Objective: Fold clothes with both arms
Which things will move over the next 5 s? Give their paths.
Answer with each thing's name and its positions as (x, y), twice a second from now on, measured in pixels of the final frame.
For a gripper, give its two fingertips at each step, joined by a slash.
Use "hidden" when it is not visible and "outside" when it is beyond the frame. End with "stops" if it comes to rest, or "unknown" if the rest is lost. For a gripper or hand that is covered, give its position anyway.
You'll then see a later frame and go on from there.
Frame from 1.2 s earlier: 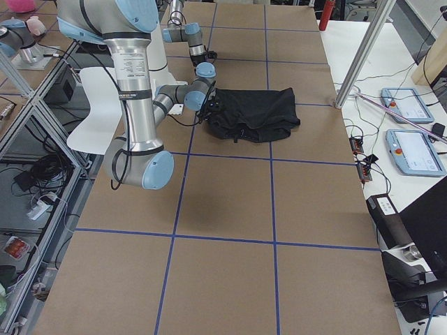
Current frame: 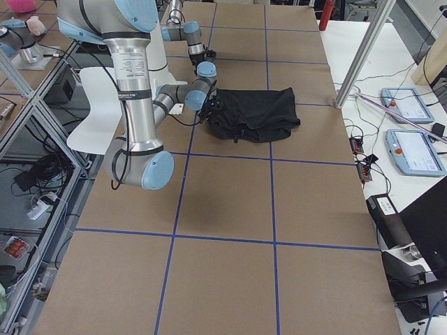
robot's left gripper: (204, 86)/(204, 86) (198, 74)/(198, 74) (192, 65)/(193, 65) (198, 60)/(199, 60) (226, 63)/(226, 63) (245, 70)/(245, 70) (270, 74)/(272, 74) (274, 69)/(283, 69) (270, 57)/(275, 58) (265, 32)/(263, 37) (260, 10)/(255, 16)
robot's right gripper: (210, 120)/(209, 121) (208, 116)/(207, 116) (205, 107)/(204, 107) (212, 103)/(211, 103) (240, 107)/(239, 108) (261, 111)/(260, 112) (290, 114)/(285, 116) (304, 106)/(290, 111) (305, 112)/(293, 121) (292, 143)/(285, 158) (267, 191)/(268, 212)

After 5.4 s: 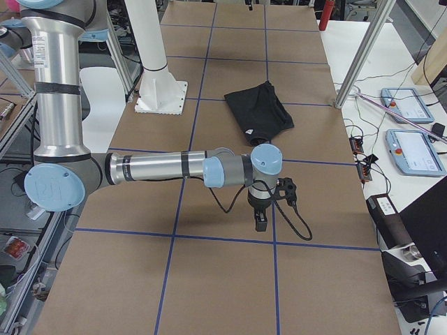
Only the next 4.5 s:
robot's right gripper: (253, 205)/(257, 228) (244, 202)/(247, 226) (240, 205)/(241, 229) (240, 203)/(240, 227) (240, 200)/(241, 224) (241, 199)/(242, 223) (242, 198)/(243, 222) (242, 195)/(244, 219) (243, 193)/(245, 217) (244, 190)/(247, 213)

